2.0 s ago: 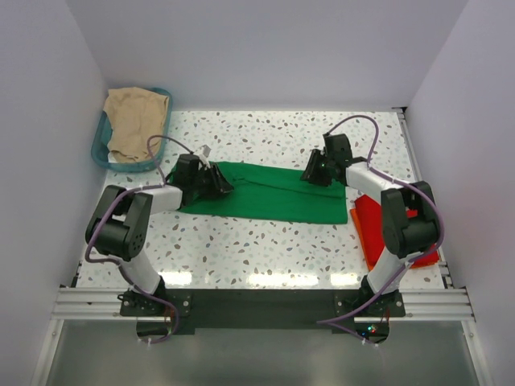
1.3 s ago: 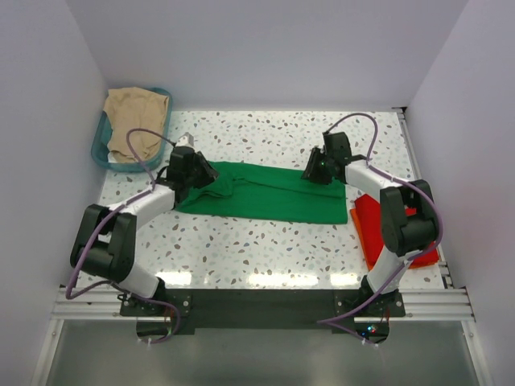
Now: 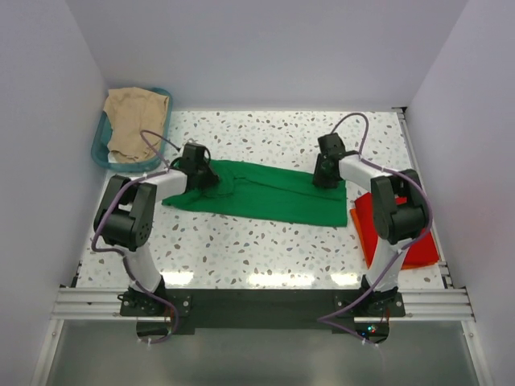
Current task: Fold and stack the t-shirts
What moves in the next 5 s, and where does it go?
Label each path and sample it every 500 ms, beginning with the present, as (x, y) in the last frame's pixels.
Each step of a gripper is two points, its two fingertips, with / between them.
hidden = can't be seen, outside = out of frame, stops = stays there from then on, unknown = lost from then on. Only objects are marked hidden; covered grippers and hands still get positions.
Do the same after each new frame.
green t-shirt: (262, 194) (256, 192) (248, 190) (242, 189) (242, 189) (242, 189) (242, 189) (242, 189) (243, 192) (245, 196) (243, 187)
robot's left gripper: (214, 182)/(218, 179) (226, 149)/(235, 145) (244, 139)/(256, 135) (237, 127)/(248, 122) (204, 187)/(216, 181) (202, 236)/(213, 232) (208, 254)/(217, 251) (213, 261)/(219, 258) (217, 264)/(217, 264) (223, 271)/(223, 271) (229, 247)/(229, 247)
robot's right gripper: (317, 185)/(325, 186) (285, 233)/(293, 236) (249, 245)/(256, 247) (260, 229)/(270, 230) (271, 240)/(281, 240) (271, 254)/(281, 254) (272, 258)/(281, 258) (270, 256)/(278, 257) (272, 257)/(276, 258) (281, 264)/(281, 264) (274, 243)/(274, 243)

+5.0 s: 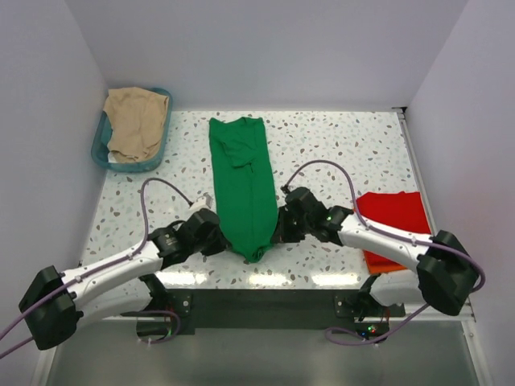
green t-shirt: (243, 187) (243, 173) (243, 167) (242, 166) (242, 167) (243, 167) (243, 167) (243, 167) (245, 174) (250, 192) (255, 211)
robot's left gripper: (229, 243)/(229, 243) (226, 187)/(226, 187) (220, 172)/(220, 172) (216, 170)/(216, 170) (209, 167)/(217, 162) (226, 203)/(226, 203) (218, 205)/(221, 202) (216, 211)/(223, 206) (223, 207)/(223, 207) (221, 233)/(221, 233) (217, 253)/(222, 251)
robot's right gripper: (272, 240)/(272, 240) (268, 190)/(268, 190) (267, 168)/(267, 168) (265, 163)/(265, 163) (270, 162)/(280, 165) (266, 203)/(270, 205) (276, 204)/(283, 206) (277, 198)/(286, 201) (276, 200)/(277, 200) (286, 229)/(286, 229) (289, 250)/(297, 252)

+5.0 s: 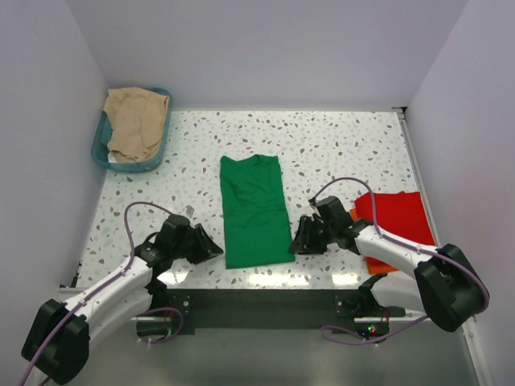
green t-shirt: (256, 212) (256, 212) (256, 212) (257, 210) (260, 210) (261, 210) (261, 210) (260, 213) (261, 217) (260, 208) (259, 196)
robot's left gripper: (217, 253)/(221, 250) (243, 208)/(243, 208) (235, 209)/(235, 209) (225, 205)/(225, 205) (216, 211)/(220, 209) (221, 256)/(229, 253) (231, 263)/(238, 261) (235, 267)/(235, 267) (239, 267)/(239, 267) (244, 235)/(244, 235) (238, 190)/(238, 190)
robot's right gripper: (289, 250)/(297, 252) (270, 208)/(272, 208) (278, 203)/(280, 204) (282, 202)/(284, 203) (293, 202)/(298, 205) (299, 252)/(308, 255) (293, 256)/(300, 258) (296, 258)/(296, 258) (301, 261)/(301, 261) (295, 230)/(295, 230) (283, 181)/(283, 181)

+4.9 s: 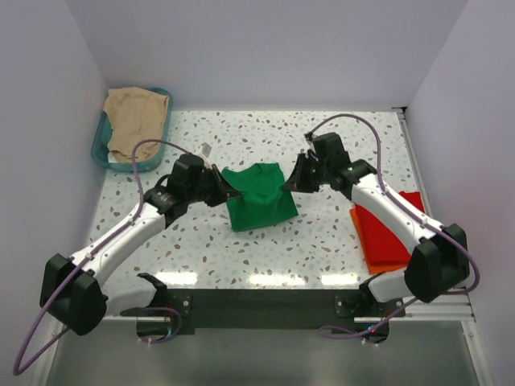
green t-shirt: (259, 197) (258, 187) (250, 175) (241, 175) (241, 175) (243, 176) (250, 195) (254, 229) stops
robot's left gripper: (240, 194)/(240, 194) (232, 174)/(232, 174) (219, 165)/(219, 165) (201, 167)/(203, 164) (210, 156)/(211, 155) (225, 171)/(225, 171) (228, 187)/(228, 187) (226, 207)/(226, 207) (213, 199)/(217, 197) (211, 204)/(218, 202) (219, 201)/(219, 201)
robot's right gripper: (285, 188)/(285, 188) (270, 156)/(270, 156) (252, 141)/(252, 141) (243, 130)/(252, 134) (261, 150)/(264, 152) (263, 167)/(266, 168) (274, 195)/(276, 196) (277, 232)/(284, 233) (273, 196)/(284, 197) (271, 195)/(280, 195) (275, 198)/(276, 198)

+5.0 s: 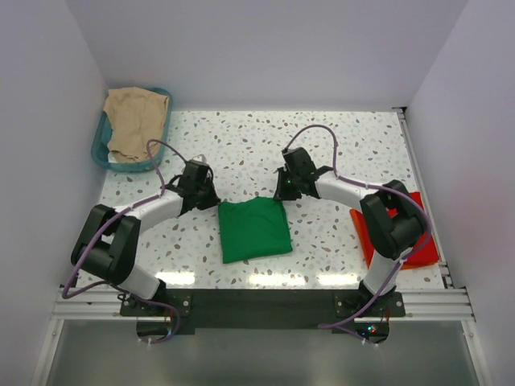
green t-shirt: (254, 229) (258, 223) (260, 222) (260, 222) (260, 222) (261, 221) (272, 216) (291, 195) (316, 177) (345, 169) (366, 174)
robot's left gripper: (219, 201)/(219, 201) (220, 197)/(220, 197) (211, 185)/(221, 181) (247, 213)/(249, 213) (262, 238)/(264, 238) (263, 235)/(264, 235) (248, 208)/(250, 208) (240, 202)/(241, 202) (242, 200)/(244, 200) (244, 201)/(246, 201) (246, 201)/(248, 201)
robot's right gripper: (275, 198)/(276, 198) (286, 191)/(286, 191) (291, 186)/(307, 192) (282, 214)/(299, 216) (277, 215)/(293, 216) (281, 216)/(282, 216) (294, 212)/(295, 212) (317, 191)/(317, 191) (334, 178)/(334, 178) (369, 169)/(369, 169) (389, 174)/(389, 175)

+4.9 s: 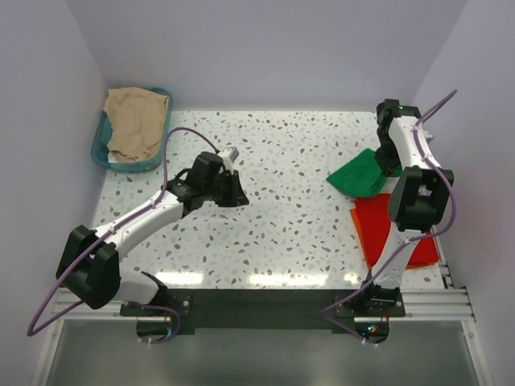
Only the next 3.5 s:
green t-shirt: (363, 174) (379, 177) (390, 181) (393, 187) (391, 202) (393, 225) (394, 232) (394, 232)
robot's left gripper: (246, 201)/(248, 201) (248, 197)/(250, 197) (248, 198)/(249, 198) (248, 198)/(249, 198) (248, 198)/(250, 198) (247, 205)/(249, 205) (246, 204)/(249, 204) (229, 191)/(234, 191)
robot's right gripper: (387, 175)/(388, 175) (397, 174)/(398, 174) (409, 171)/(410, 171) (415, 175)/(415, 176) (416, 203)/(416, 203) (408, 228)/(417, 240) (370, 198)/(395, 217) (277, 199)/(305, 201)

